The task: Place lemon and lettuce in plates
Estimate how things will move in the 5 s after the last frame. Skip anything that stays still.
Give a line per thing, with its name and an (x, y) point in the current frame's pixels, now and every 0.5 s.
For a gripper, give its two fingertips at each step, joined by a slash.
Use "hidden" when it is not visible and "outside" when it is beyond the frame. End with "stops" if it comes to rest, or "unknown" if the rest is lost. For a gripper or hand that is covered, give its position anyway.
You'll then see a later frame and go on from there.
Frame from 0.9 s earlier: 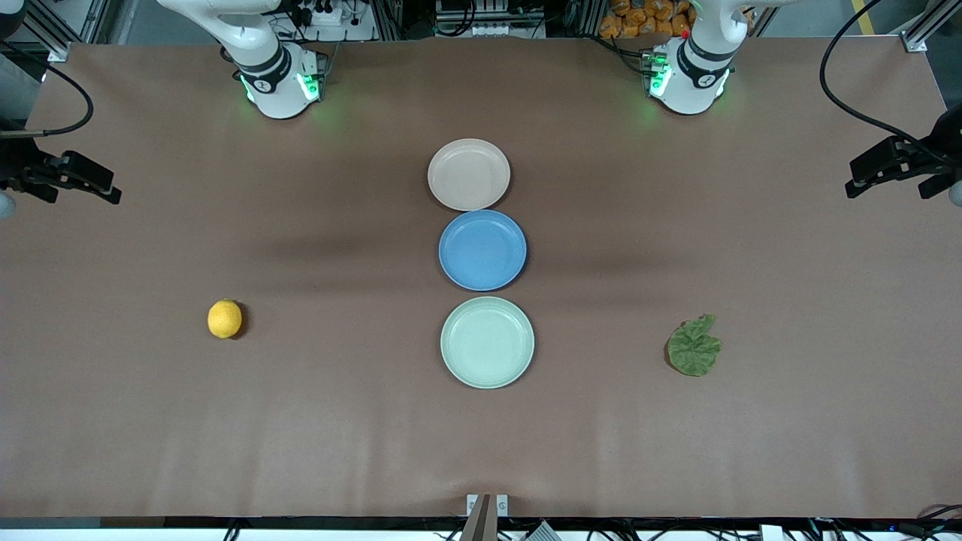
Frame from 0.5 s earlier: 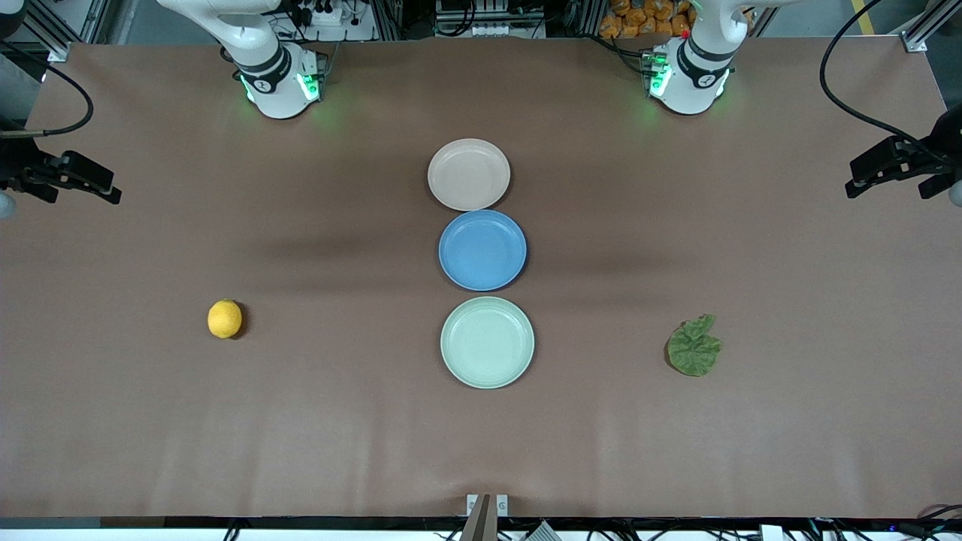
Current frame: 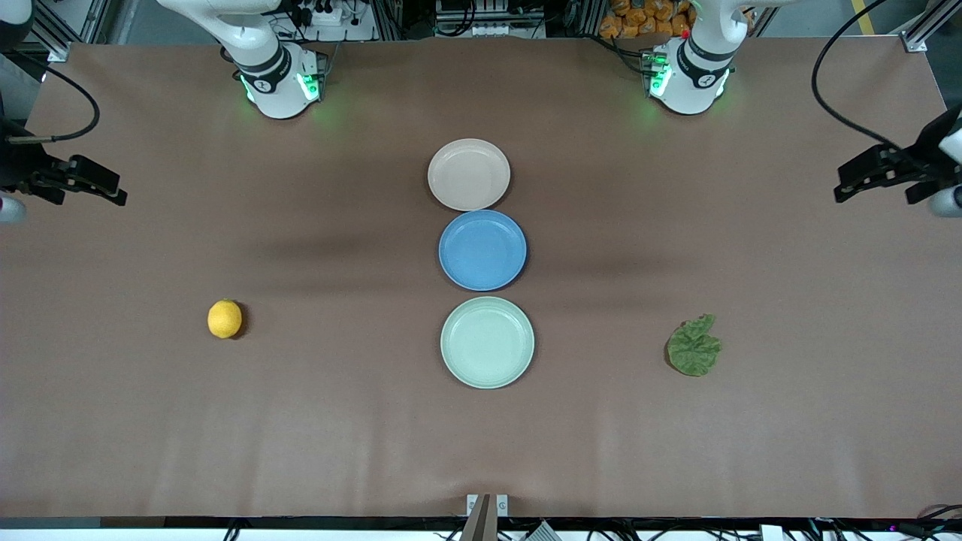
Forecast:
yellow lemon: (224, 319) (224, 319) (224, 319) (224, 319) (224, 319) (224, 319) (235, 316) (278, 293) (360, 247) (424, 206) (457, 179)
green lettuce leaf: (693, 347) (693, 347) (693, 347) (693, 347) (692, 348) (691, 349) (691, 350) (688, 353) (675, 362) (629, 361) (551, 352)
robot's left gripper: (838, 199)/(903, 199) (791, 243)/(850, 246) (745, 296)/(798, 300) (704, 316)/(748, 320) (680, 329)/(720, 334) (678, 328)/(715, 333) (681, 330)/(708, 333) (690, 333)/(695, 333) (689, 341)/(690, 341) (624, 341)/(626, 341) (542, 327)/(544, 327)
robot's right gripper: (66, 200)/(124, 200) (101, 241)/(153, 240) (146, 284)/(191, 284) (179, 307)/(220, 307) (198, 315)/(236, 314) (213, 315)/(239, 315) (225, 311)/(252, 309) (266, 288)/(295, 288) (353, 239)/(384, 243) (417, 189)/(446, 196) (447, 174)/(475, 183)

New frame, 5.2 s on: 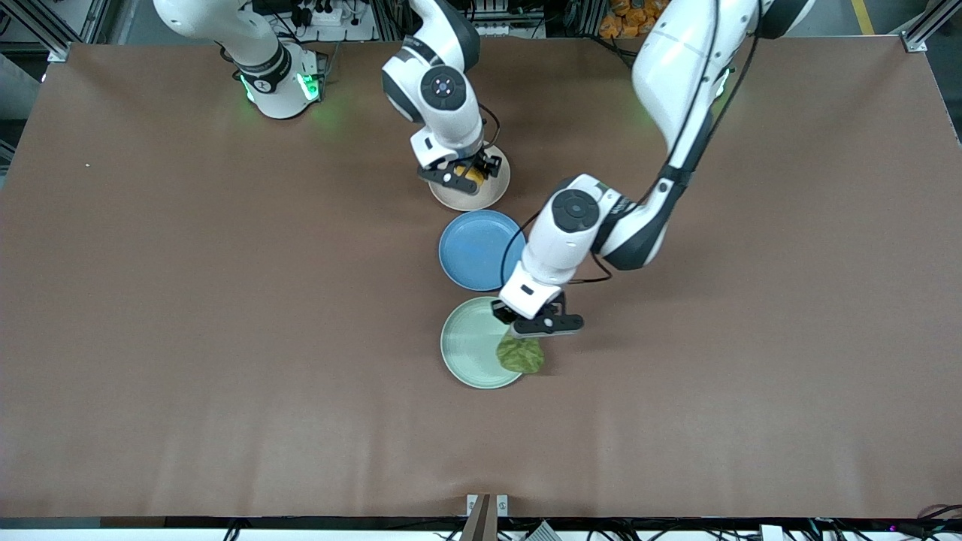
green lettuce leaf: (520, 350) (501, 344) stops
robot's left gripper: (511, 328)/(513, 328) (485, 327)/(497, 326) (479, 334)/(518, 329) (547, 346)/(594, 340) (643, 335)/(697, 328) (728, 300)/(785, 292) (776, 256)/(835, 247) (820, 214)/(883, 206) (823, 206)/(888, 201) stops
robot's right gripper: (460, 166)/(486, 174) (459, 160)/(484, 168) (455, 157)/(488, 172) (439, 186)/(472, 203) (374, 246)/(409, 262) (294, 281)/(331, 292) (220, 292)/(257, 298) (157, 283)/(199, 283) (103, 261)/(154, 258) (49, 248)/(109, 242) (40, 220)/(104, 212)

